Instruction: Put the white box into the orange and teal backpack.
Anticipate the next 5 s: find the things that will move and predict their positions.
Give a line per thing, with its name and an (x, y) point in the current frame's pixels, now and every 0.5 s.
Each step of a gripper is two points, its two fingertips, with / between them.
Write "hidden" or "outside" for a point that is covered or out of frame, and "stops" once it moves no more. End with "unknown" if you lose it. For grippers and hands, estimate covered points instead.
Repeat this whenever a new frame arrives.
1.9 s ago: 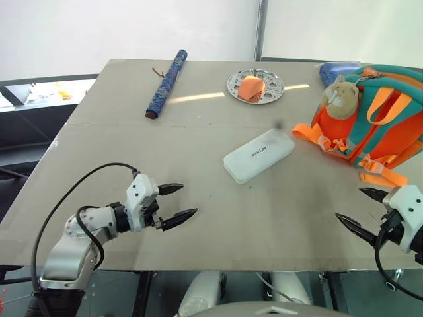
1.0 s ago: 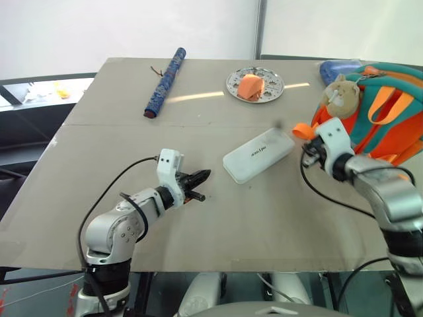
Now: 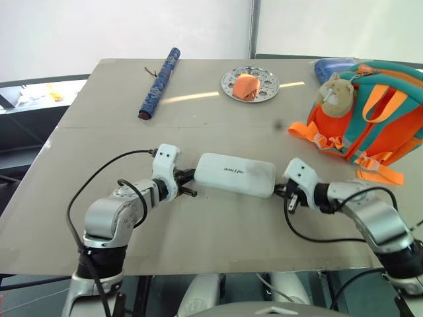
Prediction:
white box: (235, 175) (249, 187) (247, 187) (243, 183) (240, 178) (246, 158) (229, 118) (191, 97) (198, 96) (223, 104) (269, 108)
orange and teal backpack: (371, 115) (371, 115) (371, 115) (374, 116) (376, 116) (371, 114) (365, 110) (305, 126) (296, 127) (301, 124) (304, 130)
beige plush keychain: (338, 97) (338, 97) (338, 97) (341, 97) (344, 98) (340, 96) (320, 77) (258, 128) (263, 139) (268, 129) (260, 134)
left gripper: (196, 170)/(197, 172) (195, 181)/(199, 181) (208, 184)/(212, 182) (219, 184)/(223, 182) (228, 182)/(233, 180) (234, 164)/(239, 161) (222, 127)/(225, 124) (188, 109)/(190, 105) (191, 104)/(196, 106) (209, 105)/(218, 116) (254, 115)/(260, 127)
right gripper: (273, 189)/(274, 187) (286, 192)/(287, 189) (299, 194)/(301, 192) (298, 183)/(303, 178) (313, 170)/(329, 159) (361, 130)/(381, 117) (330, 98)/(337, 95) (285, 137)/(290, 133) (286, 144)/(291, 140) (286, 139)/(291, 136) (280, 150)/(286, 146)

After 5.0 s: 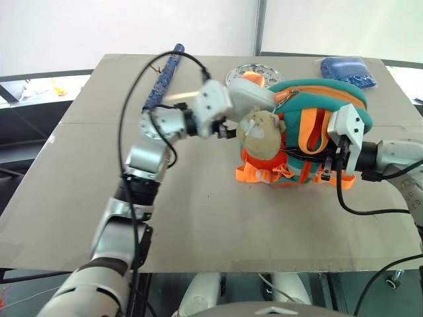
orange and teal backpack: (304, 130) (311, 132) (303, 127) (301, 124) (300, 127) (301, 126) (300, 126) (298, 126) (296, 124) (292, 113) (291, 113)
beige plush keychain: (260, 134) (268, 138) (265, 135) (263, 131) (265, 136) (261, 134) (263, 134) (267, 135) (261, 134) (225, 123) (218, 128)
left gripper: (254, 115)/(260, 127) (288, 117)/(293, 129) (234, 100)/(243, 118) (255, 123)/(259, 130) (238, 97)/(241, 95) (264, 121)/(268, 122) (271, 131)/(276, 135) (269, 133)/(275, 138) (256, 132)/(262, 137) (220, 123)/(223, 121) (211, 126)/(219, 126)
right gripper: (280, 150)/(286, 146) (283, 153)/(288, 149) (283, 144)/(288, 140) (281, 139)/(287, 136) (281, 144)/(286, 141) (281, 143)/(286, 140) (281, 144)/(286, 141) (281, 146)/(287, 142) (285, 142)/(290, 138) (300, 119)/(306, 114) (299, 124)/(311, 114)

